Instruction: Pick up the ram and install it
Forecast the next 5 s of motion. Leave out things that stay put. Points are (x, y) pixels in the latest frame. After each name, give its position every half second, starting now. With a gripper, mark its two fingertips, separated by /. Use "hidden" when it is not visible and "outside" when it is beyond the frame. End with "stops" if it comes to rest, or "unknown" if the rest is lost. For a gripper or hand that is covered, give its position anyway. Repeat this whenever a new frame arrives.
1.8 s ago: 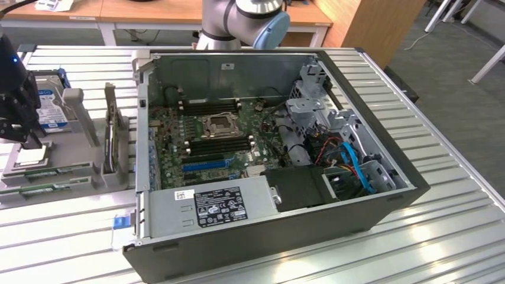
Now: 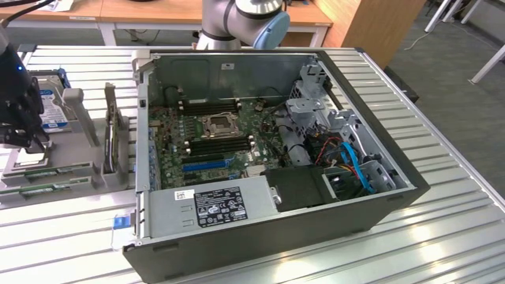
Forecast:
black robot gripper: (44, 151)/(32, 148) (45, 153)/(32, 150) (46, 154)/(33, 151) (47, 156)/(34, 153) (48, 158)/(35, 154) (49, 159)/(37, 156) (50, 160)/(38, 157) (50, 162)/(39, 159) stops

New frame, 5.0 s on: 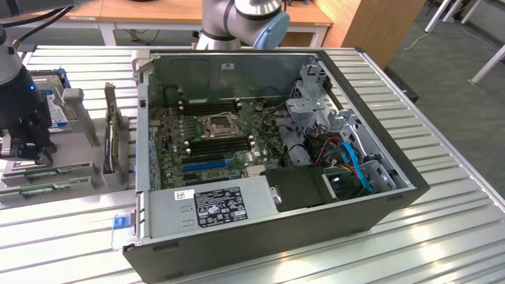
black robot gripper: (53, 164)/(41, 162) (54, 165)/(42, 163) (55, 166)/(43, 164) (55, 167)/(43, 165) (56, 168)/(44, 166) (57, 170)/(44, 167) (57, 171)/(45, 169) (57, 173)/(45, 170) (56, 173)/(44, 171) stops

